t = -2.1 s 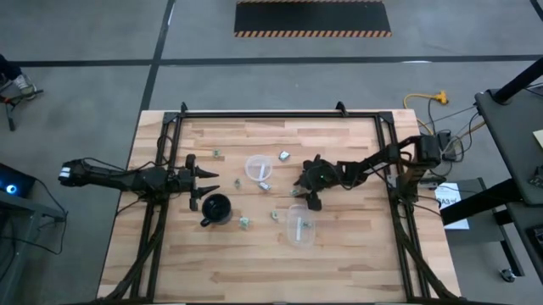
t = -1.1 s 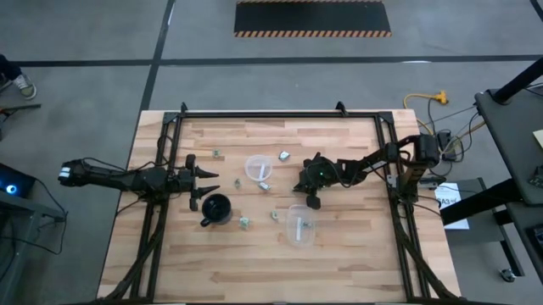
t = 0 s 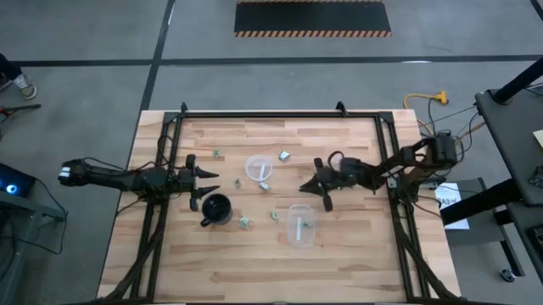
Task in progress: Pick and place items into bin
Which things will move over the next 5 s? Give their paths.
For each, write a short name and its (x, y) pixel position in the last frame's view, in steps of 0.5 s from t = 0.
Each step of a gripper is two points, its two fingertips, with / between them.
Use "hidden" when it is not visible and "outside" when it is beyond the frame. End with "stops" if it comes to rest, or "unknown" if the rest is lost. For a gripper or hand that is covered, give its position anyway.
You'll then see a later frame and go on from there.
small metal fitting: (301, 189) (303, 205) (303, 218) (299, 221) (295, 223) stops
robot's right gripper: (298, 189)/(298, 189) (306, 213)/(306, 213) (301, 217)/(301, 217) (296, 219)/(295, 219) (297, 222)/(294, 217) (298, 224)/(292, 213) (280, 195)/(280, 184) (283, 162)/(289, 155) (281, 154)/(287, 148) (280, 158)/(286, 152) (281, 159)/(287, 153)

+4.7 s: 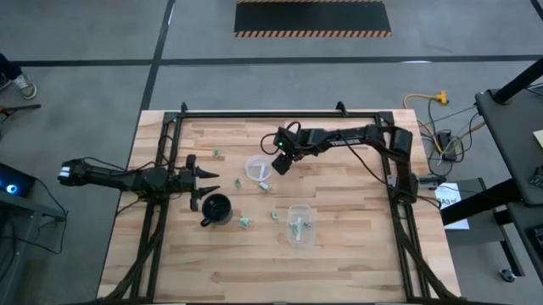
large metal fitting: hidden hidden hidden hidden hidden hidden hidden (298, 217) (298, 218) (298, 220) (301, 234)
robot's right gripper: (281, 160)/(287, 153) (281, 161)/(287, 155) (281, 160)/(284, 156) (282, 159)/(282, 159) (277, 161)/(277, 161) (284, 177)/(284, 177) (291, 206)/(291, 206) (297, 220)/(296, 219) (297, 220)/(296, 220) (298, 222)/(295, 220) (300, 224)/(294, 218)

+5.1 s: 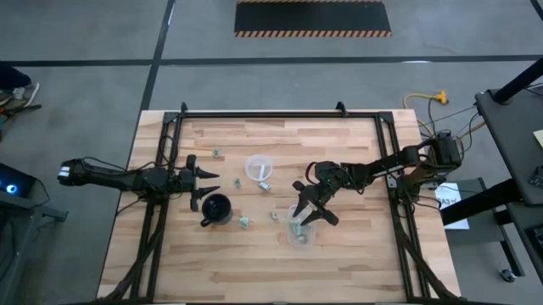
robot's right gripper: (300, 225)/(293, 217) (300, 225)/(293, 217) (289, 214)/(284, 205) (284, 209)/(281, 199) (283, 212)/(279, 202) (280, 215)/(275, 206) (278, 220)/(272, 212) (278, 219)/(272, 211) (276, 219)/(273, 210) (277, 218)/(277, 208) (279, 214)/(280, 205)

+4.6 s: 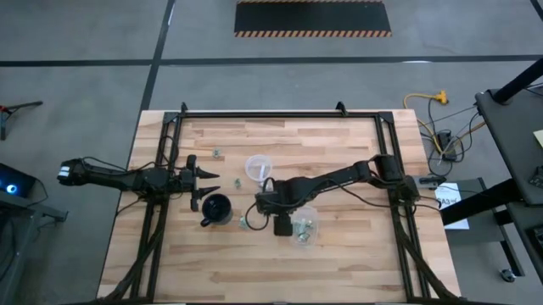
robot's right gripper: (278, 218)/(278, 208) (280, 214)/(280, 205) (280, 216)/(281, 206) (281, 218)/(282, 209) (281, 218)/(282, 209) (281, 219)/(282, 210) (282, 219)/(282, 210) (282, 214)/(282, 210) (280, 211)/(280, 211) stops

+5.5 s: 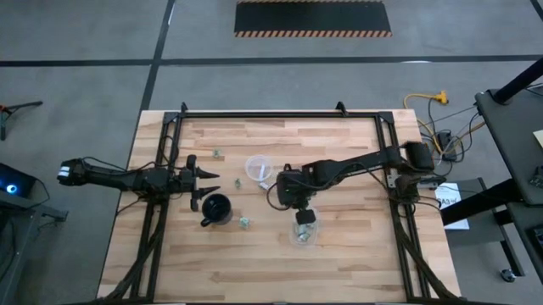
robot's right gripper: (289, 205)/(289, 205) (299, 217)/(299, 216) (301, 226)/(297, 221) (300, 226)/(295, 219) (294, 226)/(290, 220) (298, 228)/(294, 222) (310, 221)/(305, 214) (321, 203)/(318, 196) (338, 203)/(334, 195) (349, 201)/(346, 194) (359, 200)/(356, 192)

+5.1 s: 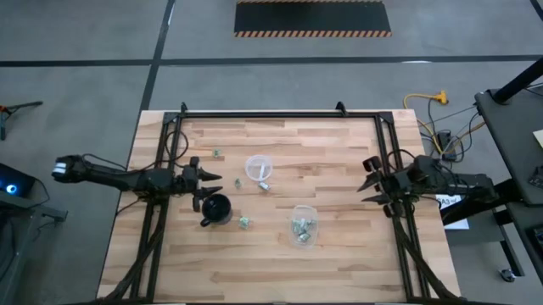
robot's left gripper: (221, 179)/(222, 187) (227, 180)/(228, 188) (235, 182)/(236, 190) (241, 183)/(242, 192) (237, 168)/(241, 175) (227, 154)/(233, 159) (219, 153)/(226, 156) (217, 150)/(224, 154) (215, 150)/(222, 153) (219, 153)/(219, 153) (227, 150)/(227, 150)
robot's right gripper: (362, 199)/(358, 192) (354, 190)/(352, 182) (347, 180)/(347, 173) (345, 165)/(346, 159) stops

